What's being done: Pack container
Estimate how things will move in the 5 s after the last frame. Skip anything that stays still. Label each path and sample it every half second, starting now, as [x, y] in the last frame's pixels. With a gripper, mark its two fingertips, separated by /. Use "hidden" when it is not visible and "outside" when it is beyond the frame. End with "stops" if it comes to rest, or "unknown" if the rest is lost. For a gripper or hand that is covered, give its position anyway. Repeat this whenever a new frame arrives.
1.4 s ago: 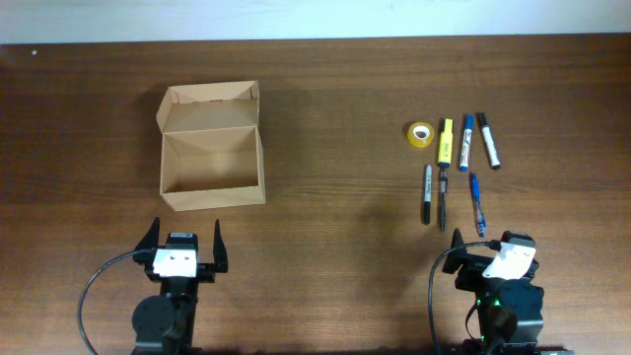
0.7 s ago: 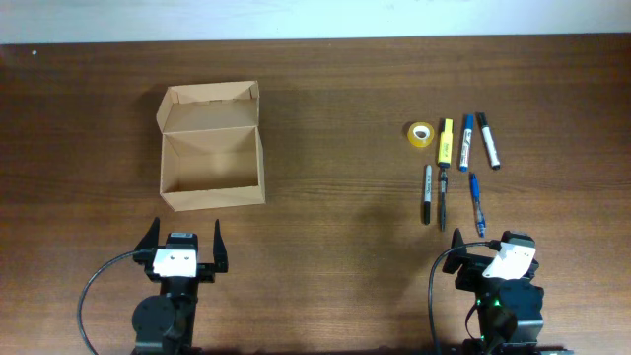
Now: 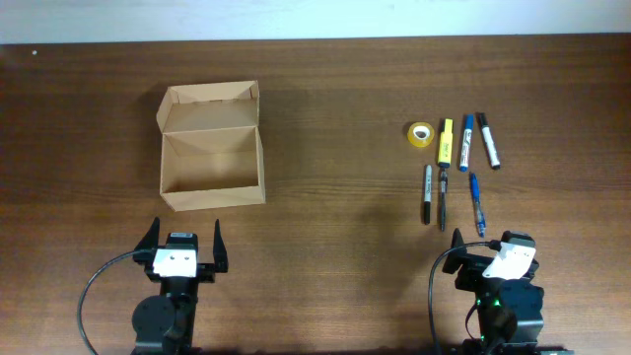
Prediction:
open cardboard box: [211, 146] [211, 146] [211, 146] [211, 146] [211, 146] [211, 146] [212, 150] [221, 129] [293, 113] [325, 131] [331, 139]
robot's left gripper: [160, 220]/[215, 221] [170, 218]/[224, 223] [193, 221]/[242, 233] [186, 152]/[238, 152] [238, 145]/[271, 139] [252, 164]/[288, 161] [262, 160]/[262, 160] [270, 146]/[271, 146] [353, 140]/[354, 140] [378, 155]/[379, 155] [372, 161]/[390, 161]

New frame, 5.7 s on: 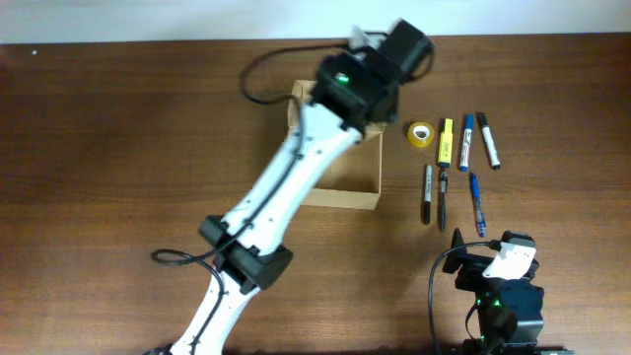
robot's left gripper: [337, 95]/[374, 95] [208, 46]/[249, 40] [11, 145]/[69, 116] [102, 187]/[157, 168] [112, 202]/[165, 184] stops
robot's right gripper: [460, 231]/[510, 241] [460, 231]/[510, 241] [449, 233]/[499, 238] [433, 223]/[479, 219] [436, 145]/[487, 144] [410, 114]/[447, 124] [426, 123]/[467, 123] [417, 120]/[454, 120] [408, 127]/[443, 126] [408, 126]/[441, 126] [417, 126]/[448, 127]

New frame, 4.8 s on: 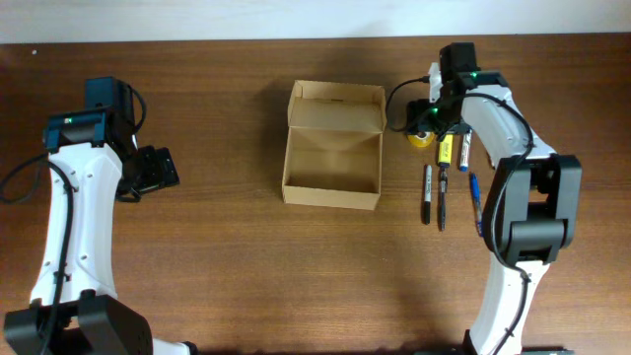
yellow highlighter: [446, 143] [446, 143] [447, 143] [450, 144] [451, 144] [454, 144] [460, 145] [467, 146] stops
robot's right gripper: [412, 126]/[444, 126] [415, 130]/[446, 131] [410, 132]/[440, 134] [414, 133]/[445, 135] [406, 132]/[436, 135] [415, 131]/[445, 135] [426, 131]/[456, 136] [425, 134]/[455, 136] [415, 136]/[447, 137] [417, 136]/[443, 137] [430, 136]/[458, 139]

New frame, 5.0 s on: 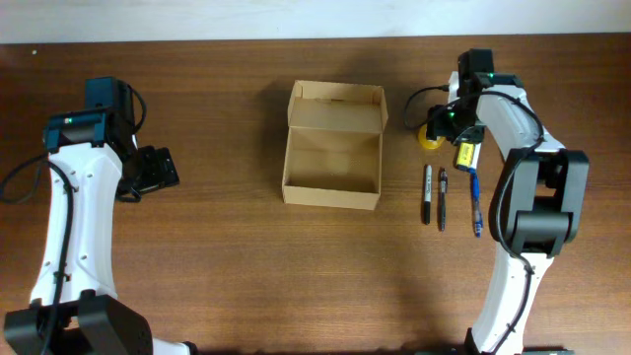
yellow tape roll: [431, 136] [431, 137] [432, 137] [432, 137] [432, 136] [434, 137] [436, 137] [438, 128] [427, 79] [339, 102] [326, 152]
robot's right gripper: [430, 136]/[458, 139] [430, 136]/[460, 140] [432, 134]/[463, 137] [437, 135]/[468, 137] [438, 135]/[468, 137] [436, 138]/[462, 139] [440, 138]/[456, 139] [446, 142]/[447, 142] [444, 73]/[444, 73] [347, 94]/[347, 94] [331, 140]/[331, 140]

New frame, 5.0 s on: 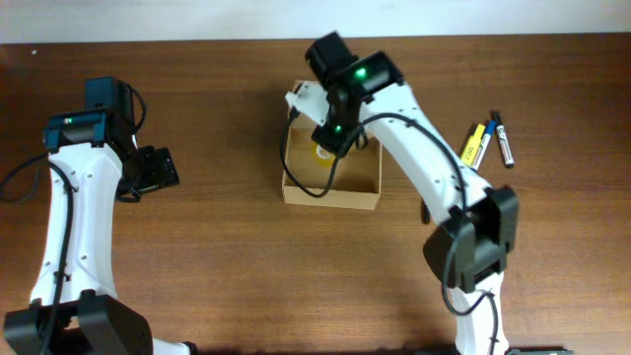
yellow tape roll: [326, 152] [326, 177] stops
white marker with black cap: [502, 139] [502, 139] hidden [502, 139] [502, 139] [502, 139] [502, 139] [504, 139] [510, 139] [517, 138] [523, 137]
robot's right gripper: [331, 140]/[331, 140] [326, 171]/[336, 155] [324, 123]/[338, 108] [498, 83]/[521, 84] [476, 137]/[495, 145] [453, 138]/[471, 147] [461, 134]/[479, 144] [459, 143]/[476, 153] [459, 152]/[475, 161] [463, 154]/[479, 162] [473, 156]/[474, 157]

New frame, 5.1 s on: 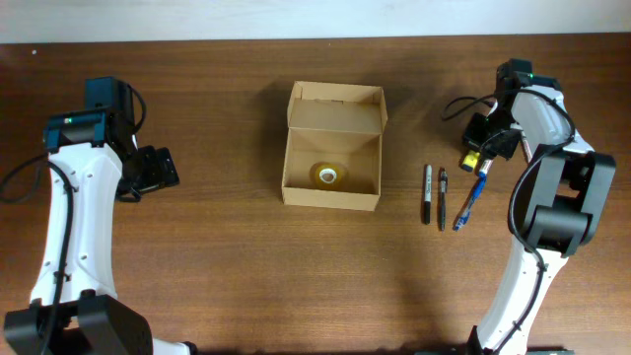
yellow highlighter: [477, 148] [475, 118] [373, 90] [335, 128] [328, 152] [326, 169] [325, 176] stops
robot's right gripper: [472, 156]/[474, 157] [467, 118]/[469, 119] [372, 89]/[374, 87] [342, 141]/[343, 139] [339, 170]/[339, 168] [334, 183]/[340, 167] [379, 103]/[400, 86] [499, 103]/[516, 109] [489, 139]/[504, 150] [493, 147]/[508, 158] [486, 155]/[499, 164]

